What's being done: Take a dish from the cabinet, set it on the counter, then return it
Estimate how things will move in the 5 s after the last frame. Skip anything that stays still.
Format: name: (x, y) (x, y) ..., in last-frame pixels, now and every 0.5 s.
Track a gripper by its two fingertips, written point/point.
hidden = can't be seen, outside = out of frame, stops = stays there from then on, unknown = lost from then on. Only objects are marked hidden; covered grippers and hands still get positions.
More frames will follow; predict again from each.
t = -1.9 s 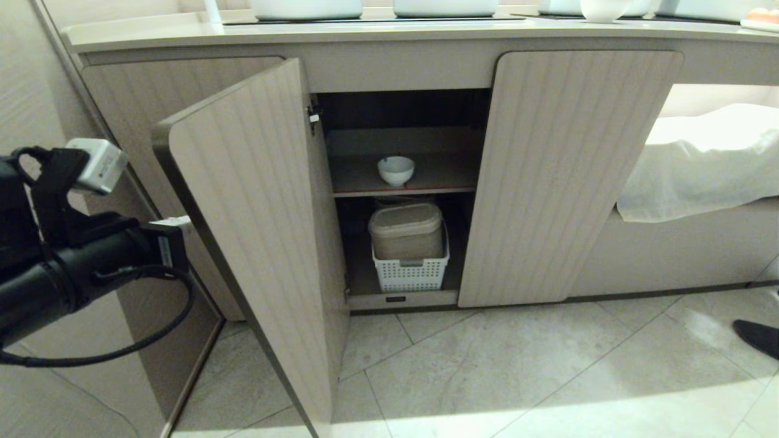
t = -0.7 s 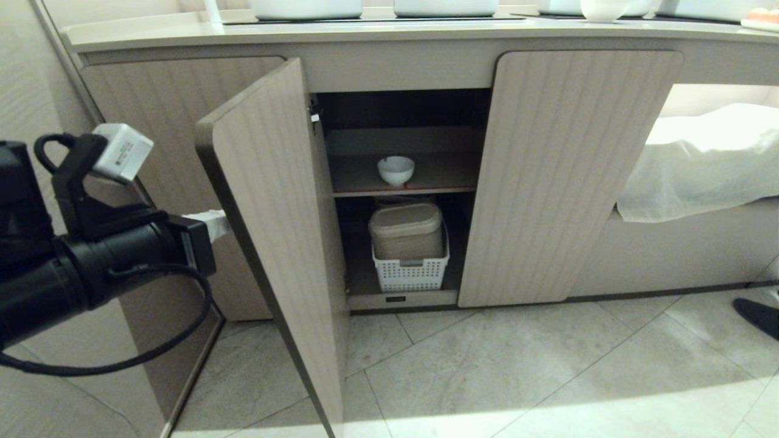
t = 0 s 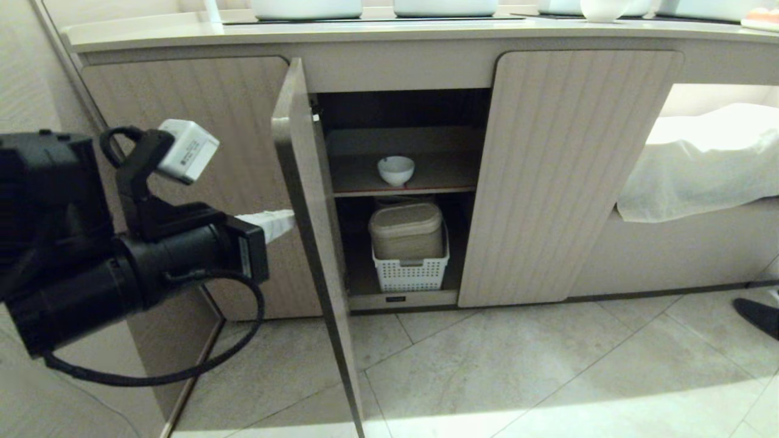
beige ribbed cabinet door: (315, 234) (334, 230) (352, 226) (366, 220) (380, 212) (390, 205) (395, 199) (399, 194) (399, 190) (399, 186) (398, 182)
robot's left gripper: (289, 214)/(291, 214) (324, 202)/(326, 202) (350, 188)/(351, 188) (377, 186)/(378, 187) (395, 167)/(396, 168) (406, 154)/(408, 154) (409, 140)/(411, 140) (408, 132)/(410, 132) (402, 133)/(403, 133) (389, 121)/(391, 121) (365, 133)/(366, 133)

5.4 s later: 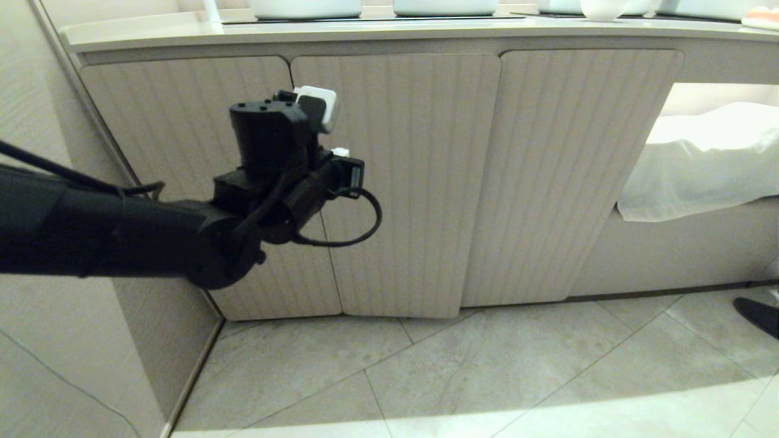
robot's left gripper: (334, 153)/(336, 154) (257, 178)/(260, 179) (183, 216)/(185, 216) (144, 266)/(147, 266) (78, 355)/(81, 355) outside outside stops

